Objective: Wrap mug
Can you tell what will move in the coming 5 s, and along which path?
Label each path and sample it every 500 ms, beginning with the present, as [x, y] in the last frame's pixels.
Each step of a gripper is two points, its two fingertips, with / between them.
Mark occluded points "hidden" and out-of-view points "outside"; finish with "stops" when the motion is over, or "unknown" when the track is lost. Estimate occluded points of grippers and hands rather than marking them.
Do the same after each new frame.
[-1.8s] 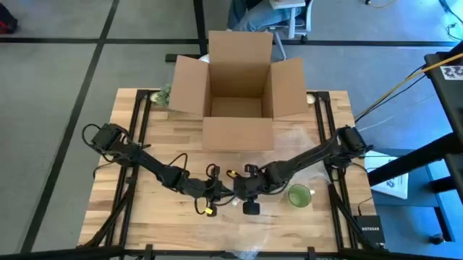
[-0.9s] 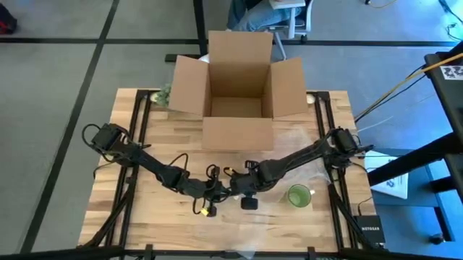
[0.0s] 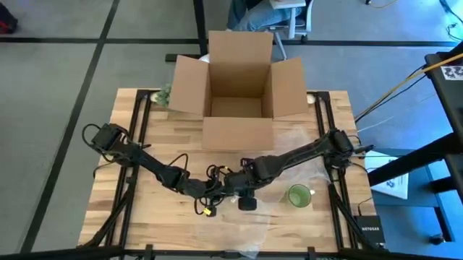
clear bubble wrap sheet: [265, 189] [265, 189] [265, 189] [266, 189] [266, 189] [267, 188] [269, 183] [272, 177] [273, 172] stops
left gripper: [233, 192]/[233, 194] [233, 192]/[233, 194] [234, 190]/[234, 197] [229, 196]/[228, 201] [224, 203]/[224, 205] [221, 209]/[220, 211] [218, 214]/[217, 216] [219, 211]/[218, 213] [220, 202]/[220, 205] [224, 195]/[224, 199] [231, 189]/[231, 196]
right gripper: [225, 188]/[227, 196] [224, 188]/[226, 195] [223, 186]/[225, 193] [236, 219]/[239, 227] [245, 247]/[248, 255] [241, 246]/[242, 250] [237, 229]/[238, 232] [233, 205]/[234, 207] [228, 191]/[230, 193] stops

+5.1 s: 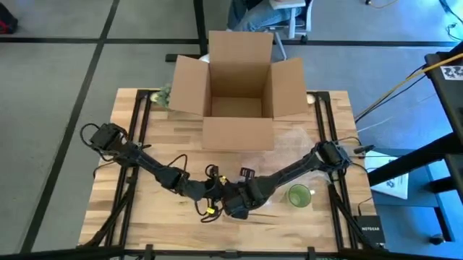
clear bubble wrap sheet: [273, 172] [273, 172] [273, 173] [273, 173] [273, 175] [271, 175] [269, 177] [267, 178] [264, 179] stops
right gripper: [227, 188]/[229, 191] [229, 188]/[230, 191] [231, 188]/[232, 191] [235, 187]/[236, 190] [252, 183]/[253, 192] [254, 186]/[255, 195] [245, 188]/[246, 195] [239, 189]/[239, 195] [236, 190]/[237, 194] [233, 191]/[234, 194] [227, 194]/[228, 197]

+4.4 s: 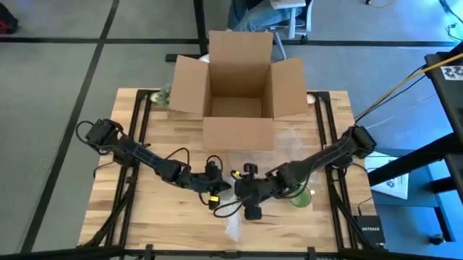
clear bubble wrap sheet: [262, 179] [262, 179] [263, 178] [268, 172] stops
left gripper: [231, 186]/[231, 188] [231, 186]/[231, 188] [226, 191]/[226, 194] [222, 187]/[222, 189] [232, 183]/[232, 187] [231, 182]/[232, 186] [231, 181]/[232, 184] [217, 182]/[219, 185] [205, 189]/[206, 192] [218, 190]/[219, 193] [232, 187]/[233, 189]
right gripper: [234, 191]/[235, 194] [226, 194]/[227, 197] [231, 193]/[231, 196] [230, 184]/[230, 187] [228, 185]/[229, 188] [227, 186]/[227, 189] stops

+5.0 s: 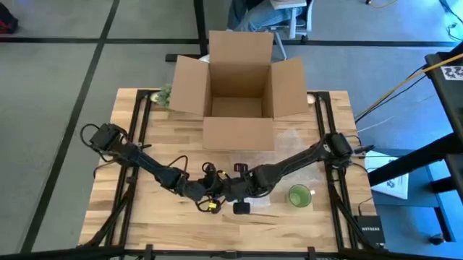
left gripper: [232, 187]/[233, 189] [233, 187]/[233, 189] [232, 187]/[233, 189] [233, 187]/[233, 190] [233, 188]/[233, 190] [233, 188]/[233, 190] [228, 186]/[228, 189] [220, 186]/[220, 188] [229, 186]/[229, 188] [237, 182]/[237, 184] [238, 183]/[238, 185]
right gripper: [226, 188]/[226, 191] [229, 185]/[231, 192] [226, 185]/[227, 191] [227, 187]/[228, 191] [227, 185]/[228, 187] [228, 182]/[229, 185] [228, 186]/[229, 188] [228, 186]/[229, 188] [228, 186]/[229, 189] [229, 186]/[229, 190] [238, 181]/[240, 189]

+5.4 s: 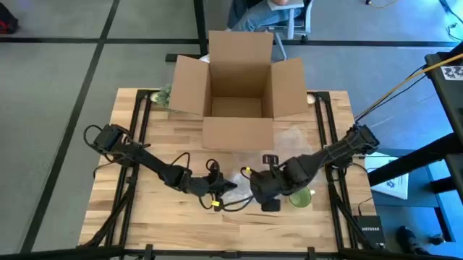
white mug: [244, 186] hidden hidden hidden hidden hidden hidden hidden hidden [231, 190] [231, 190]
clear bubble wrap sheet: [268, 170] [268, 170] [268, 170] [268, 170] [265, 173] [259, 176] [254, 177] stops
left gripper: [237, 185]/[237, 187] [239, 186]/[239, 188] [233, 183]/[233, 185] [226, 180]/[226, 182] [226, 181]/[227, 183] [225, 183]/[226, 186] [214, 184]/[215, 186] [212, 187]/[213, 190] [215, 189]/[215, 191] stops
right gripper: [252, 182]/[253, 191] [239, 180]/[240, 188] [237, 181]/[239, 189] [236, 183]/[237, 191] [229, 187]/[230, 192] [220, 189]/[220, 192] [214, 185]/[214, 188] [213, 183]/[213, 186] [217, 180]/[218, 186] [226, 176]/[228, 184] [233, 173]/[235, 182]

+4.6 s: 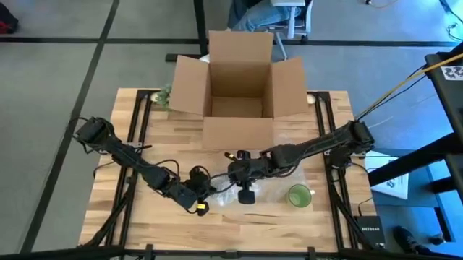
white mug: [231, 190] [231, 190] [230, 190] [229, 189] hidden hidden hidden hidden [219, 187] stops
right gripper: [229, 174]/[231, 183] [234, 173]/[236, 181] [236, 174]/[237, 182] [232, 181]/[233, 187] [227, 183]/[228, 188] [221, 183]/[221, 187] [214, 183]/[215, 186] [216, 180]/[217, 186] [234, 172]/[235, 180] [227, 176]/[229, 184] [221, 181]/[222, 188]

